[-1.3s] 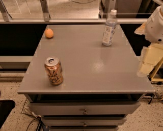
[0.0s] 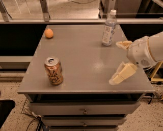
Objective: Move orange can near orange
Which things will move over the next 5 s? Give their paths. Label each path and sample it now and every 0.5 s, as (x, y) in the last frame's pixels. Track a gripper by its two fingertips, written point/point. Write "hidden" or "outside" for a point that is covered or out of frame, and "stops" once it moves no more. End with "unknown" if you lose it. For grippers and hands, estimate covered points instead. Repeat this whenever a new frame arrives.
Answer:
robot gripper: (111, 82)/(117, 44) (99, 81)/(106, 45) (91, 80)/(98, 45) (83, 79)/(91, 45) (72, 81)/(80, 47) (64, 84)/(71, 49) (59, 87)/(65, 51) (54, 80)/(58, 57) (51, 77)/(55, 60) (50, 76)/(54, 61) (50, 78)/(54, 62)

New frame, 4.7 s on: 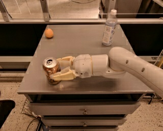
orange soda can: (52, 71) (52, 69) (53, 59) (53, 45) (56, 38) (60, 34) (65, 31) (66, 30) (66, 30) stops
robot gripper: (50, 77)/(54, 61) (50, 74)/(55, 59) (51, 65)/(55, 50) (50, 47)/(55, 37) (52, 39)/(57, 31) (56, 35)/(61, 29) (60, 31)/(65, 27) (62, 30)/(67, 26) (62, 31)/(67, 27) stops

